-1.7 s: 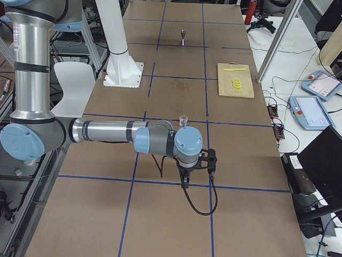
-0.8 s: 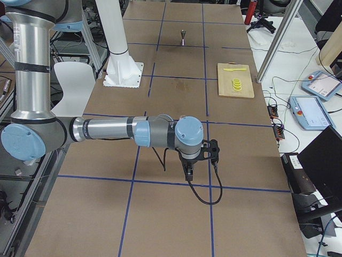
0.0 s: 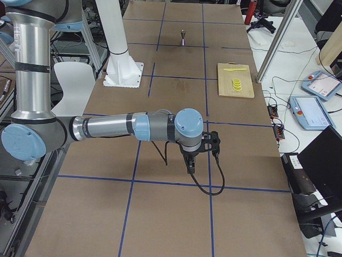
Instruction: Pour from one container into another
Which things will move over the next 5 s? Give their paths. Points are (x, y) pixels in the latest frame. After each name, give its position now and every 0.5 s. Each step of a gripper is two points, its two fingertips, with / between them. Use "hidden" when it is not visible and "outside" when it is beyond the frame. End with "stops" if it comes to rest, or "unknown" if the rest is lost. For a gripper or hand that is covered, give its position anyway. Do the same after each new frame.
robot's left gripper: outside/(200, 0) (183, 11)/(185, 15) (170, 26)/(175, 30) (173, 32)/(178, 36) (174, 35)/(178, 41) (174, 38)/(178, 43) (175, 37)/(179, 43) (177, 36)/(181, 42) (179, 36)/(183, 41) (182, 36)/(187, 41) (183, 35)/(187, 40)
robot's right gripper: (190, 149)/(191, 169) (186, 150)/(186, 170) (187, 149)/(187, 169) (187, 149)/(187, 169) (189, 143)/(189, 162) (192, 115)/(189, 132) (189, 107)/(184, 121) (181, 100)/(177, 113) (177, 97)/(172, 111) stops

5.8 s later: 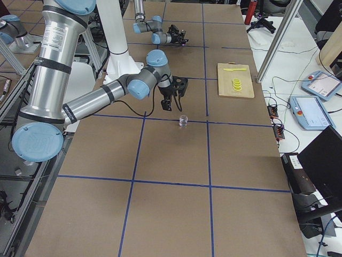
metal jigger: (183, 37) (183, 37) (183, 37) (183, 37) (184, 37) (184, 37) (185, 36) (191, 31) (195, 26) (197, 24) (198, 23)
robot's left gripper: (183, 36)/(188, 41) (183, 36)/(187, 41) (183, 38)/(188, 42) (184, 38)/(188, 41) (186, 37)/(189, 40) (186, 38)/(188, 40) (187, 38)/(188, 39) (193, 32)/(194, 33) (198, 27)/(199, 28) (199, 25)/(201, 26) (201, 24)/(202, 25)

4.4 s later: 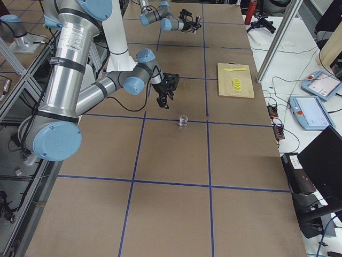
robot's left gripper: (199, 26)/(201, 27) (200, 24)/(201, 25) (203, 25)/(203, 27) (204, 29)/(204, 31) (202, 34)/(202, 35) stops
robot's right gripper: (172, 96)/(168, 108) (173, 96)/(169, 108) (173, 95)/(170, 107) (175, 97)/(171, 109) (175, 99)/(172, 111) (175, 105)/(171, 116) (178, 107)/(175, 118) (179, 112)/(176, 122) (180, 114)/(178, 124) (181, 119)/(179, 129) (181, 119)/(180, 130)

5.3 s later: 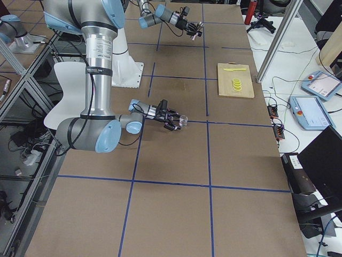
small clear glass cup: (183, 121) (183, 121) (183, 121) (183, 121) (183, 121) (183, 121) (184, 119) (185, 115) (188, 104) (190, 92) (192, 84)
metal jigger: (197, 31) (197, 31) (197, 31) (197, 31) (197, 31) (197, 31) (197, 31) (197, 31) (193, 37) (189, 43) hidden
robot's left gripper: (202, 35)/(201, 37) (201, 35)/(201, 37) (201, 35)/(201, 37) (201, 35)/(201, 37) (201, 35)/(201, 37) (201, 36)/(201, 37) (201, 35)/(201, 37) (201, 35)/(201, 37) (199, 39)/(198, 40) (191, 50)/(190, 51) (184, 56)/(183, 57)
robot's right gripper: (182, 118)/(181, 128) (183, 118)/(182, 128) (184, 118)/(183, 128) (185, 117)/(184, 127) (186, 118)/(185, 127) (188, 119)/(187, 127) (189, 119)/(188, 125) (190, 114)/(190, 120) (191, 104)/(192, 108) (192, 89)/(194, 93) (192, 80)/(196, 84)

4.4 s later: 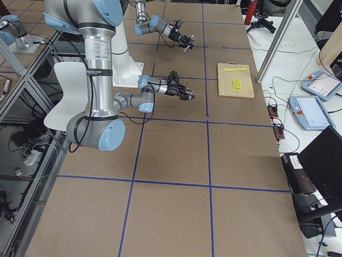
small clear glass cup: (189, 94) (191, 86) (193, 79) (195, 71) (196, 63) (196, 61) (196, 61) (195, 61) (195, 60) stops
metal jigger: (189, 43) hidden hidden hidden (178, 60) (179, 61) (181, 62) (183, 64) stops
robot's left gripper: (193, 47)/(193, 49) (186, 54)/(185, 56) (181, 61)/(179, 62) (180, 65)/(178, 66) (181, 66)/(179, 67) (183, 66)/(181, 67) (187, 67)/(185, 68) (188, 69)/(186, 71) stops
robot's right gripper: (192, 93)/(194, 98) (192, 82)/(195, 85) (193, 77)/(197, 80) (197, 71)/(201, 73) (198, 63)/(202, 64) (197, 63)/(201, 64) (197, 62)/(201, 63) (197, 61)/(201, 62) (197, 62)/(201, 62) (195, 62)/(199, 61) (194, 61)/(198, 59)

